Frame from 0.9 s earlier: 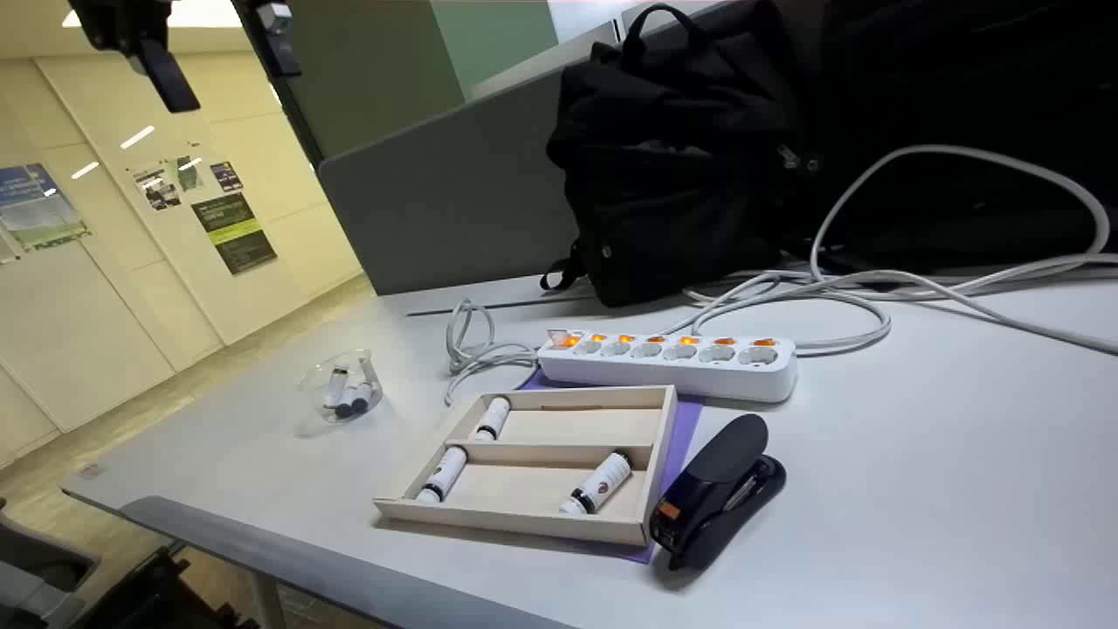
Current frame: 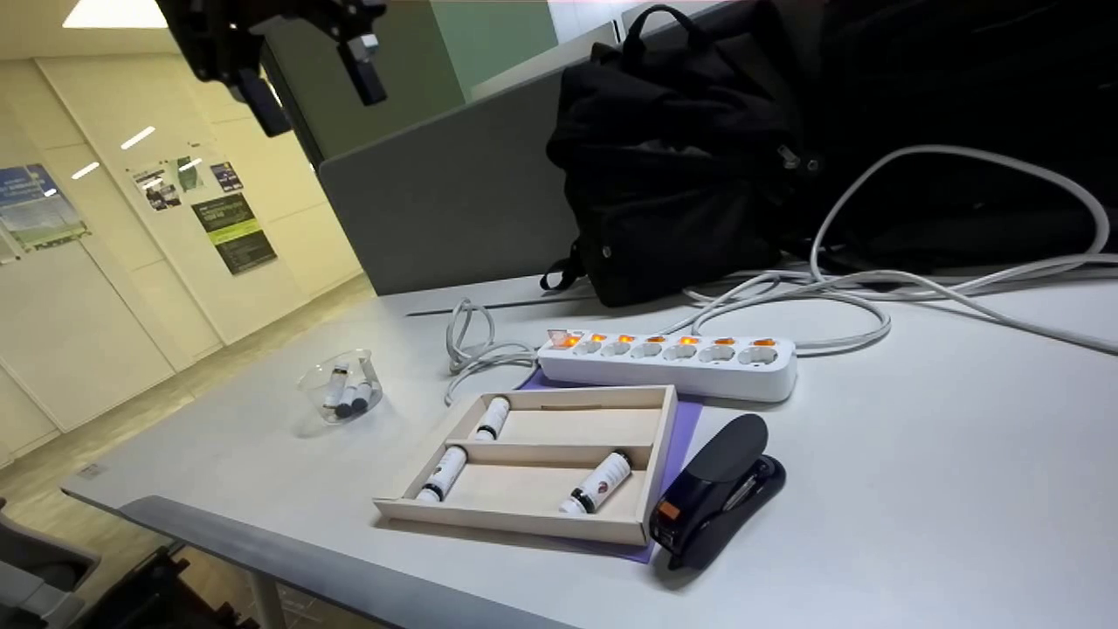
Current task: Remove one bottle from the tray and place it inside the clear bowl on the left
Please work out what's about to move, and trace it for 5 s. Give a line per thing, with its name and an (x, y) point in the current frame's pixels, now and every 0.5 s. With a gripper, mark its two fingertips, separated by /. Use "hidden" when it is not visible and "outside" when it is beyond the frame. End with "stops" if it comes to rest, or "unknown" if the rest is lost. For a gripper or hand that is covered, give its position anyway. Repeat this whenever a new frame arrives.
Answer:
small white bottle: (597, 484) (597, 484) (597, 484) (597, 484) (597, 484) (597, 484) (597, 484) (595, 486) (593, 486) (586, 473) (543, 384)
gripper: (375, 99)/(286, 129) (504, 241)/(418, 248) (515, 277)/(428, 280) (564, 385)/(480, 370) (594, 443)/(507, 419) (608, 459)/(521, 436) (607, 460)/(519, 444) (620, 511)/(531, 493) (633, 524)/(562, 509) (603, 513)/(576, 507) (564, 406)/(538, 403)

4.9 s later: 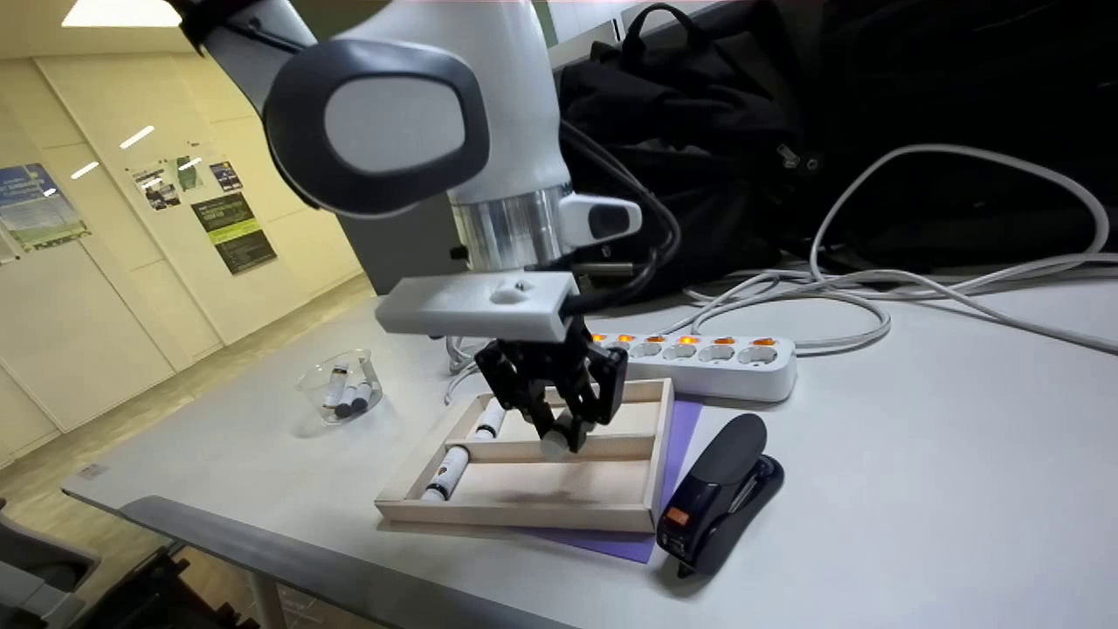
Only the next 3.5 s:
small white bottle: (570, 425) (471, 274) (427, 248) (386, 253) (350, 281) (333, 320) (323, 357) (318, 383)
gripper: (581, 448)/(555, 444) (488, 286)/(466, 286) (418, 256)/(398, 257) (419, 258)/(398, 259) (358, 293)/(337, 294) (344, 335)/(324, 333) (327, 359)/(308, 355) (341, 362)/(296, 351)

